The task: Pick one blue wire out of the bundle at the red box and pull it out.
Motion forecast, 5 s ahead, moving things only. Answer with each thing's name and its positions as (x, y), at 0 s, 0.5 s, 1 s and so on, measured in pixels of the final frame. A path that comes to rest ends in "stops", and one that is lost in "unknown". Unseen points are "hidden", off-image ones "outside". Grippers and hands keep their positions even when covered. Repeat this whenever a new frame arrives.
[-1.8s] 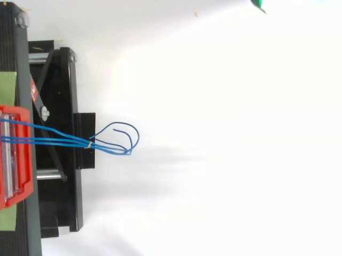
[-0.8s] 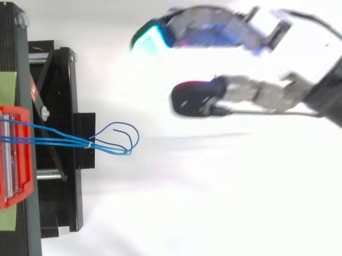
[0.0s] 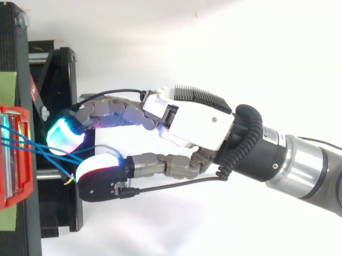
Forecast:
blue wire: (61, 166) (71, 147) (77, 133) (77, 133) (79, 133) (80, 133) (80, 132) (82, 131) (86, 131) (90, 129) (90, 131)
bundle of blue wires: (72, 159) (78, 151) (80, 148) (80, 147) (82, 146) (85, 144) (85, 141) (87, 142) (90, 141) (94, 138) (94, 139)
robot's hand: (92, 160) (89, 179) (97, 175) (101, 146) (105, 159) (105, 154) (103, 148) (101, 147) (99, 145) stops

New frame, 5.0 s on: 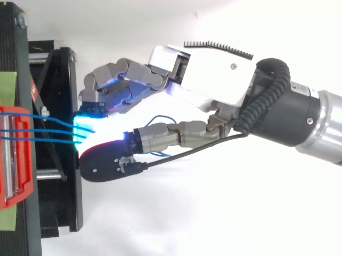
blue wire: (90, 131) (90, 130) (90, 130) (90, 135) (90, 133) (90, 130) (90, 129) (99, 125) (122, 103) (136, 81) (136, 81)
bundle of blue wires: (94, 139) (94, 139) (93, 140) (92, 143) (85, 147) (78, 151) (75, 153) stops
robot's hand: (100, 144) (103, 147) (99, 143) (101, 145) (103, 147) (100, 143) (100, 143) (108, 144) (186, 112) (204, 96) (205, 97)

